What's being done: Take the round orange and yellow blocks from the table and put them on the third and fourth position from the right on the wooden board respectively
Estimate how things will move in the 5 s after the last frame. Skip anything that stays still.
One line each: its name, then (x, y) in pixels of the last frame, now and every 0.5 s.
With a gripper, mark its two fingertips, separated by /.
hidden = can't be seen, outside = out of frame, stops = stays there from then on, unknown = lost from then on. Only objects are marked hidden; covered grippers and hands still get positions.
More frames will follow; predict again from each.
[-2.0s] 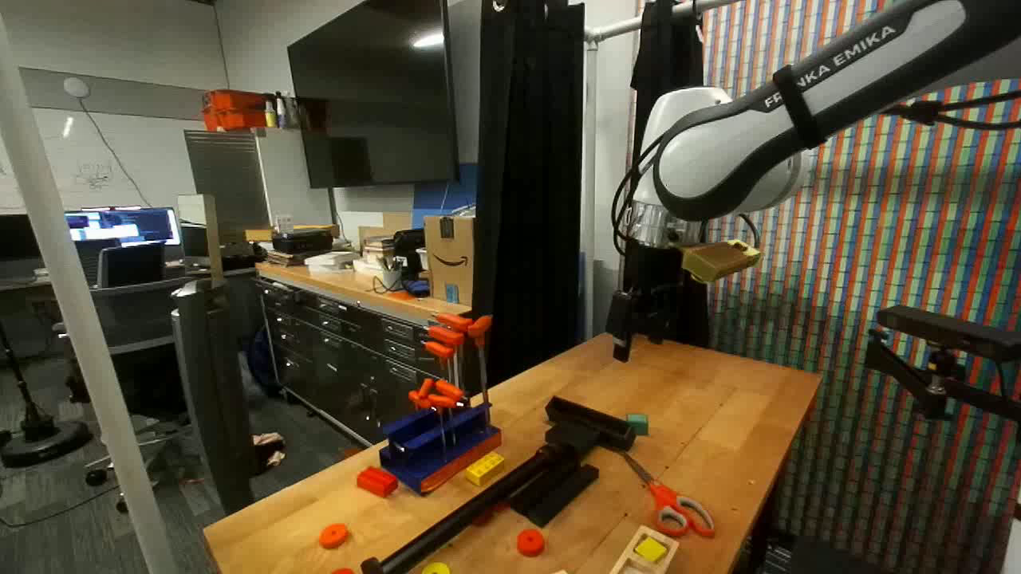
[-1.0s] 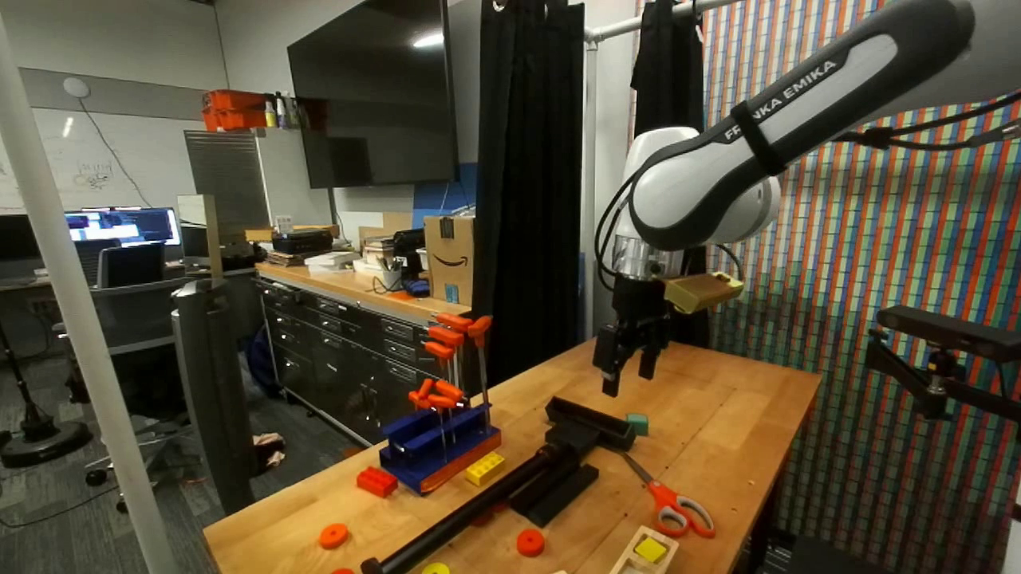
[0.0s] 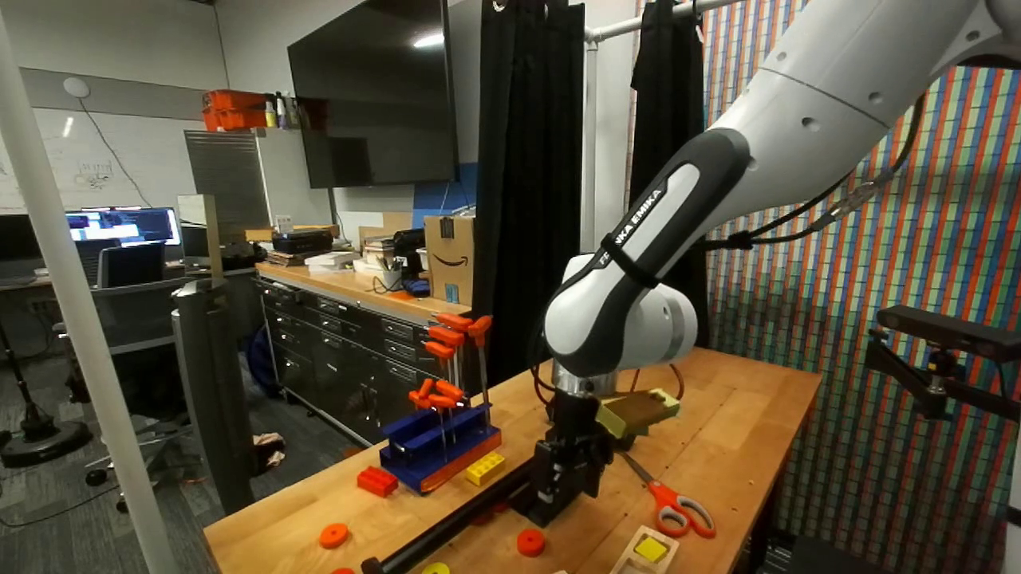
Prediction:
gripper: (589, 494)/(551, 515) (563, 510)/(523, 535) (553, 518)/(509, 545) (551, 518)/(505, 547) (550, 516)/(502, 547) (551, 516)/(501, 543) (552, 518)/(501, 544) (553, 534)/(499, 558) (553, 527)/(501, 551) (550, 531)/(508, 550) (541, 535)/(518, 546)

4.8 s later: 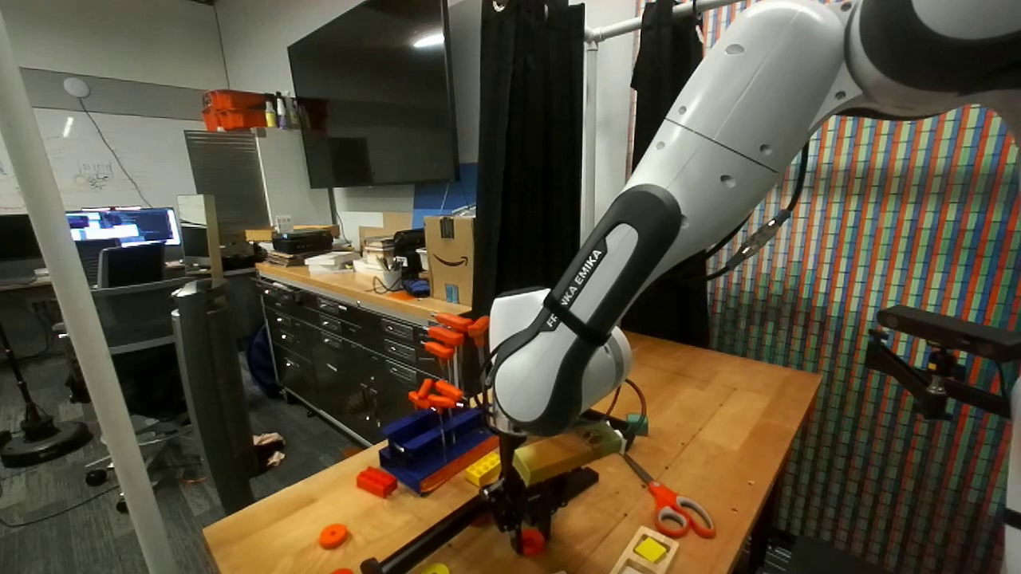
round orange block: (530, 542) (527, 547) (510, 548) (493, 549) (479, 559) (477, 569) hidden hidden hidden hidden hidden
gripper: (543, 535)/(518, 547) (538, 538)/(515, 550) (522, 548)/(498, 563) (506, 542)/(481, 558) (488, 547)/(462, 565) (485, 568)/outside (492, 572)/outside outside outside outside outside

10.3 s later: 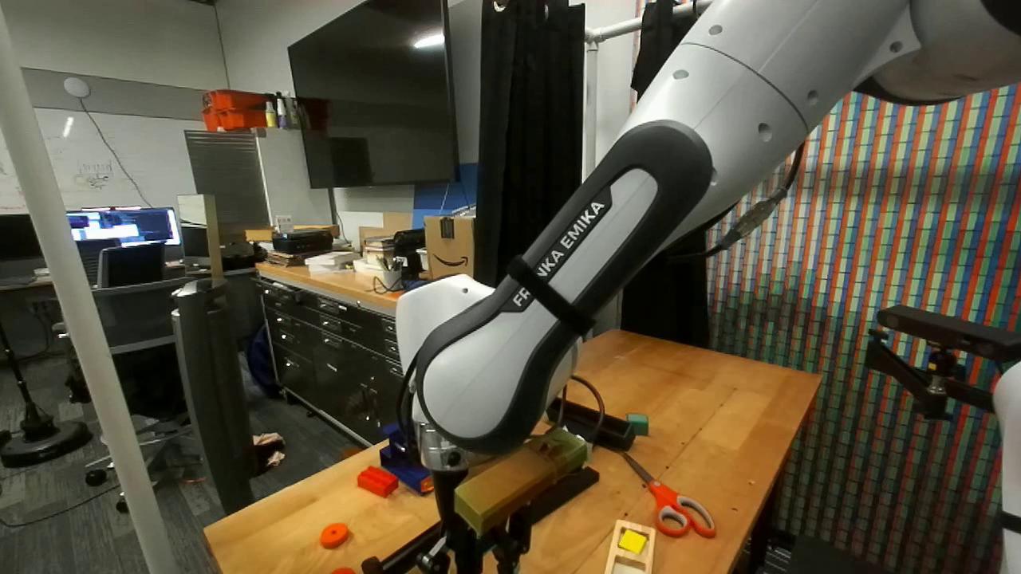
wooden board: (629, 556) (629, 556) (629, 556) (628, 556) (627, 556) (626, 556) (621, 555) (613, 555) (606, 556) stops
square yellow block: (632, 542) (632, 542) (632, 542) (631, 541) (630, 541) (627, 540) (620, 538) (609, 538) (597, 540) (586, 542) (585, 542)
gripper: outside outside outside outside outside outside outside outside outside outside (514, 558)/outside

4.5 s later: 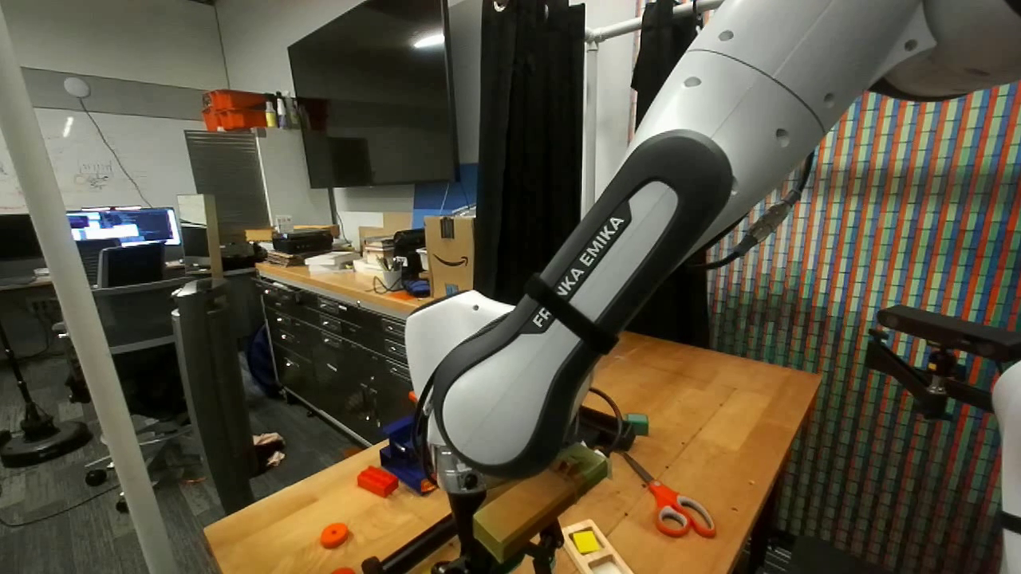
gripper: outside (513, 556)/outside (508, 570)/outside outside (484, 560)/outside (479, 562)/outside (473, 559)/outside (472, 572)/outside (468, 564)/outside (466, 558)/outside (465, 555)/outside

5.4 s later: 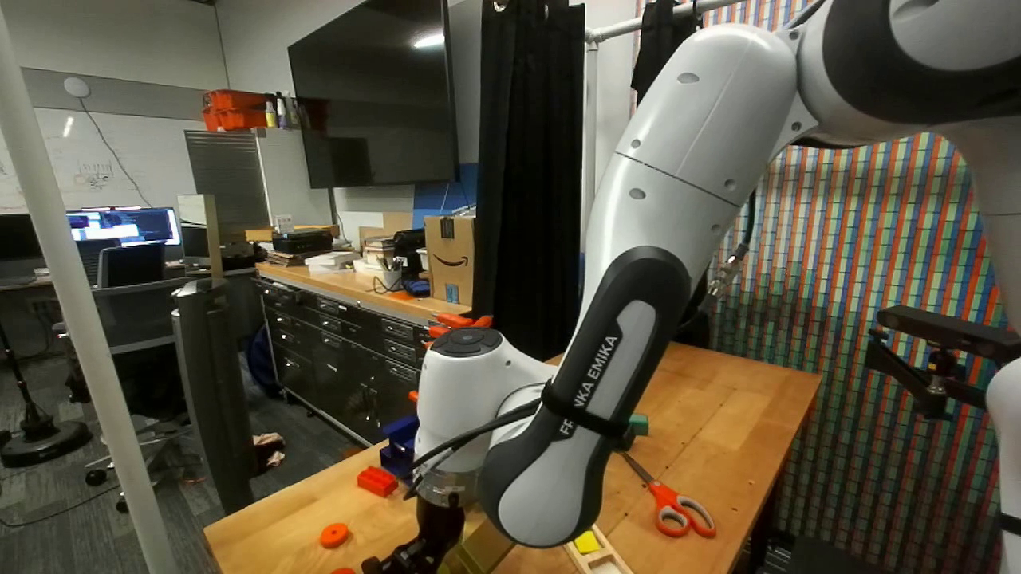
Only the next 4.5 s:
gripper: (462, 554)/outside (446, 562)/outside (443, 564)/outside (443, 560)/outside (442, 554)/outside (445, 552)/outside (450, 565)/outside (449, 564)/outside stops

